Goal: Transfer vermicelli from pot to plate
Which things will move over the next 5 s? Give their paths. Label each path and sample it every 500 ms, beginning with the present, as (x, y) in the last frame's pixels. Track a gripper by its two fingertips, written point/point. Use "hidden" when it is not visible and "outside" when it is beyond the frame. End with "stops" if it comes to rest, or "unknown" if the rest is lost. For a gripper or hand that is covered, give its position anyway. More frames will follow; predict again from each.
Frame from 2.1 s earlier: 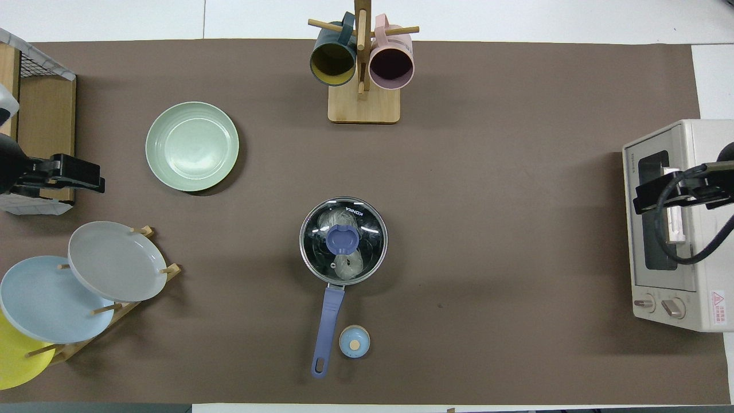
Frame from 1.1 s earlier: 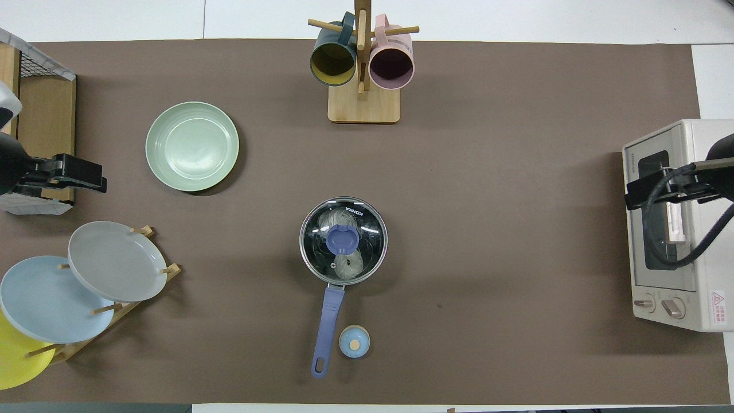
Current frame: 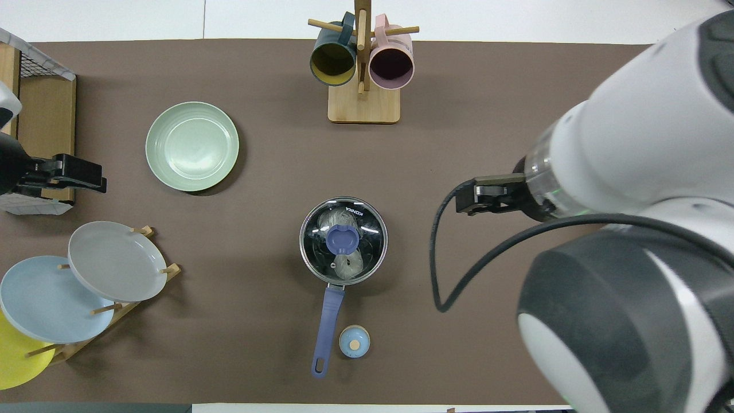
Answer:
glass lid with blue knob: (343, 240) (343, 240) (343, 240) (343, 240) hidden hidden hidden hidden hidden (393, 196) (447, 170)
robot's left gripper: (97, 184)/(35, 188) (97, 184)/(35, 188) (94, 183)/(32, 188) (92, 183)/(30, 188) (92, 183)/(30, 189) (92, 183)/(30, 188) (93, 180)/(31, 185) (92, 175)/(30, 180) (96, 175)/(34, 180) (150, 182)/(88, 183) (297, 217)/(244, 221)
robot's right gripper: (537, 206)/(471, 208) (405, 220)/(346, 218) (380, 217)/(327, 216) (368, 234)/(320, 233) (370, 243)/(323, 242) (370, 244)/(325, 243) (366, 244)/(329, 244) (362, 244)/(330, 244) (362, 235)/(329, 234) (406, 204)/(372, 207) (482, 165)/(449, 174)

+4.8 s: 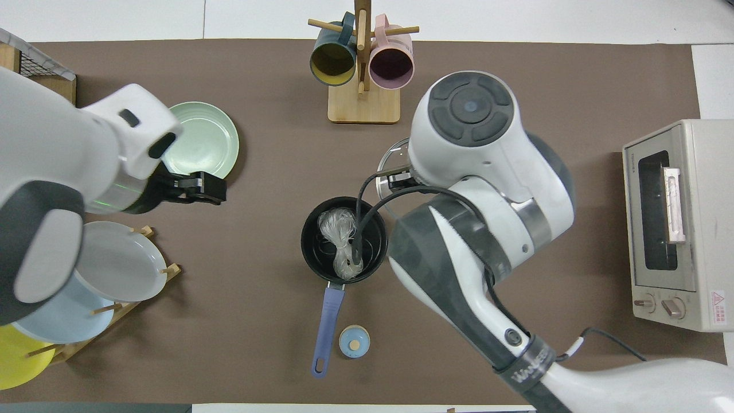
glass lid with blue knob: (421, 178) (474, 162) (506, 154) (502, 152) (502, 155) stops
white vermicelli bundle: (342, 243) (342, 243) (342, 243) (340, 242) (303, 217) (266, 191) (227, 167) (190, 149) stops
robot's left gripper: (215, 195)/(155, 198) (358, 241)/(311, 246) (365, 240)/(322, 245) (364, 239)/(325, 243) (347, 230)/(336, 231) (320, 209)/(309, 211) (205, 149)/(194, 152) (186, 137)/(176, 139) (198, 134)/(189, 135) (187, 134)/(176, 134) (179, 123)/(136, 125)
robot's right gripper: (447, 180)/(413, 186) (514, 156)/(482, 167) (532, 153)/(503, 164) (523, 150)/(497, 160) (524, 151)/(498, 162) (524, 154)/(495, 166) (534, 148)/(496, 163) (559, 148)/(515, 164) (588, 154)/(537, 172) (632, 178)/(573, 193) (654, 193)/(590, 200)

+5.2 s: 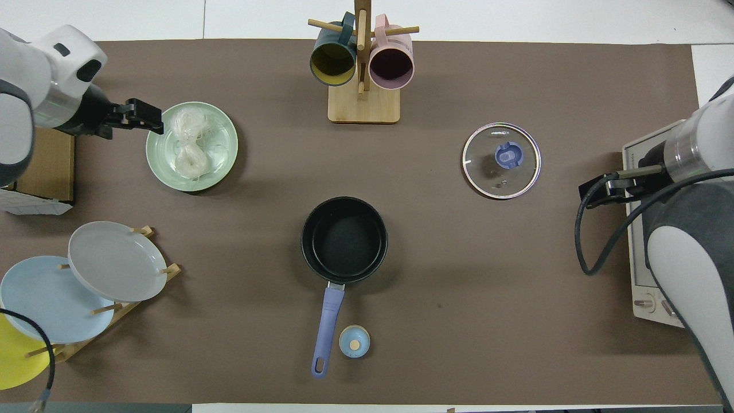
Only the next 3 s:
robot's left gripper: (158, 126)/(110, 131) (96, 169)/(32, 176) (105, 179)/(43, 187) stops
robot's right gripper: (653, 194)/(589, 201) (653, 194)/(588, 202) (657, 194)/(592, 201) (661, 195)/(597, 201) (662, 195)/(598, 201) (671, 196)/(607, 201) (681, 202)/(616, 206)

